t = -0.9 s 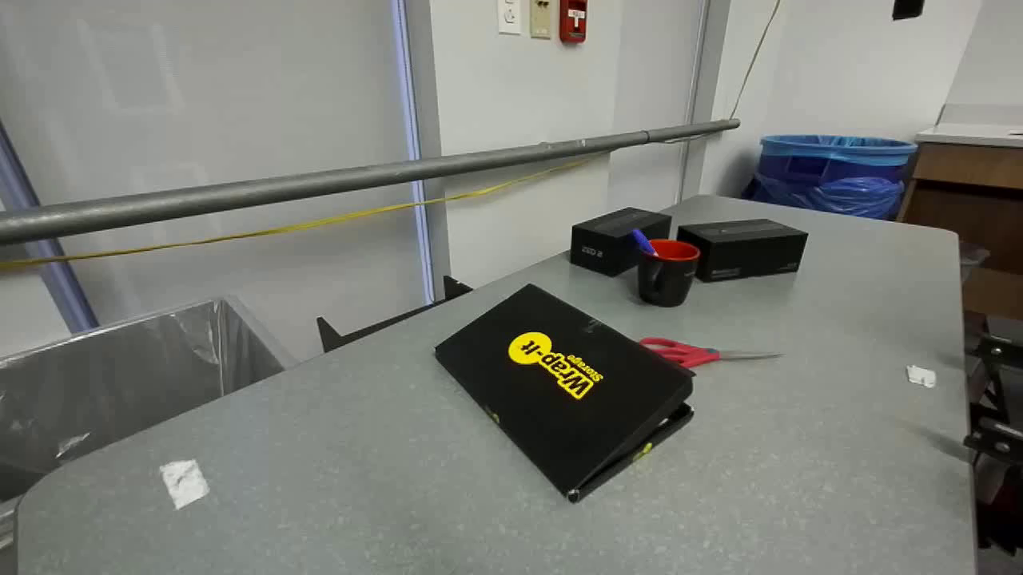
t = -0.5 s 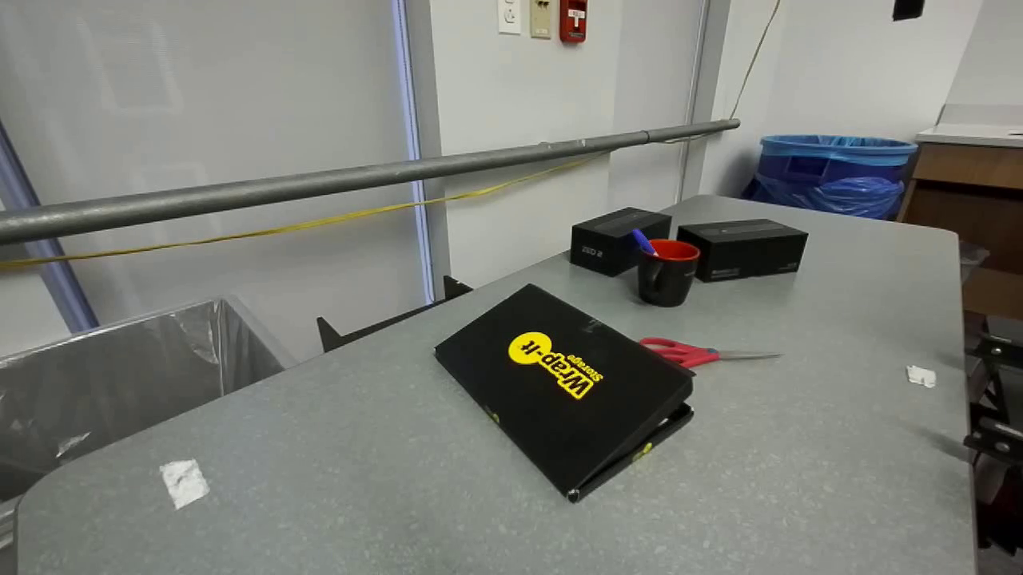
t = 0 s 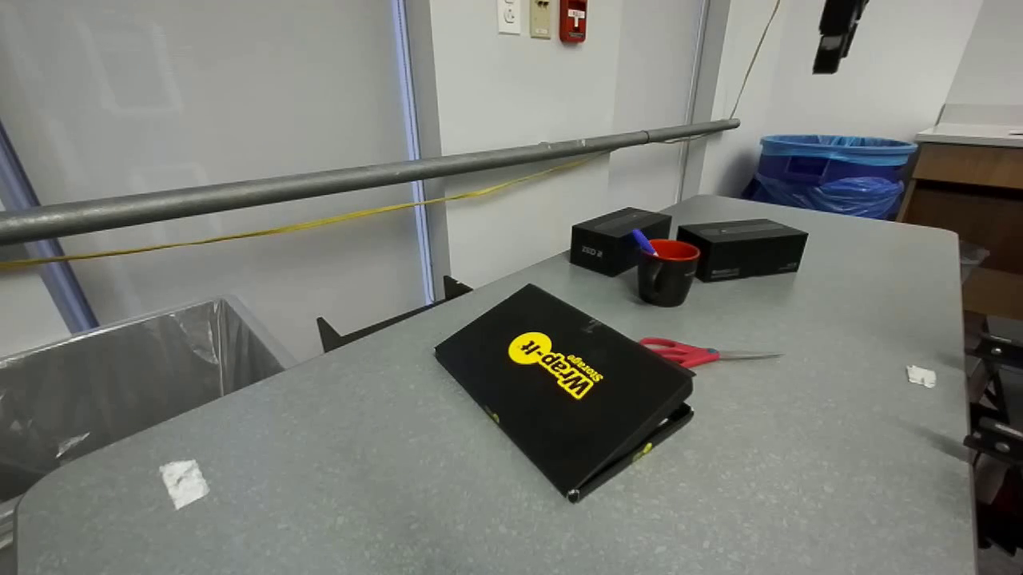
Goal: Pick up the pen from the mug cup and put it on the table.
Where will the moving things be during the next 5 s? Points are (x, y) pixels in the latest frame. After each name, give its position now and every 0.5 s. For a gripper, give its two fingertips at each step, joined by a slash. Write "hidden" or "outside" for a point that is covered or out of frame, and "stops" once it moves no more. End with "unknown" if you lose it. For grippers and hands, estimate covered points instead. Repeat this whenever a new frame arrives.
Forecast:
white marker pen with blue cap: (659, 262) (659, 262) (659, 262) (659, 262) (659, 262) (659, 262) (659, 262) (659, 263) (659, 261) (657, 246) (713, 204)
gripper: (837, 54)/(825, 70) (767, 126)/(752, 143) (760, 130)/(744, 146) (693, 179)/(674, 192) (654, 201)/(635, 213) (656, 216)/(638, 230) (659, 226)/(643, 243) (650, 236)/(640, 248) (642, 238)/(639, 241) (636, 211)/(633, 215) (689, 170)/(687, 172)

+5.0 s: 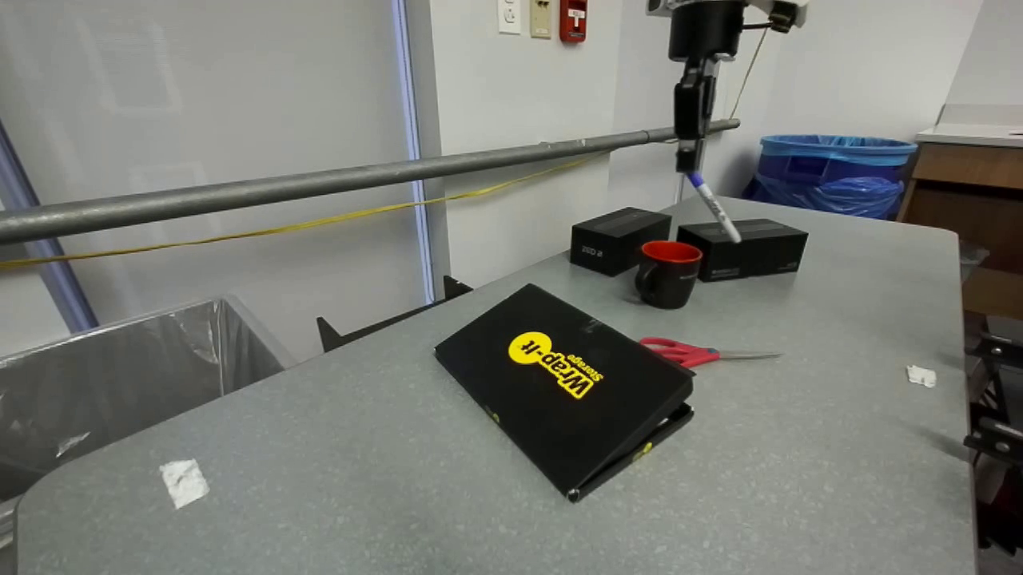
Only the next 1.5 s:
white marker pen with blue cap: (713, 204) (825, 252) (809, 286) (785, 316)
gripper: (689, 170)/(687, 172) (788, 223)/(788, 227) (781, 277)/(779, 281) (750, 289)/(745, 297)

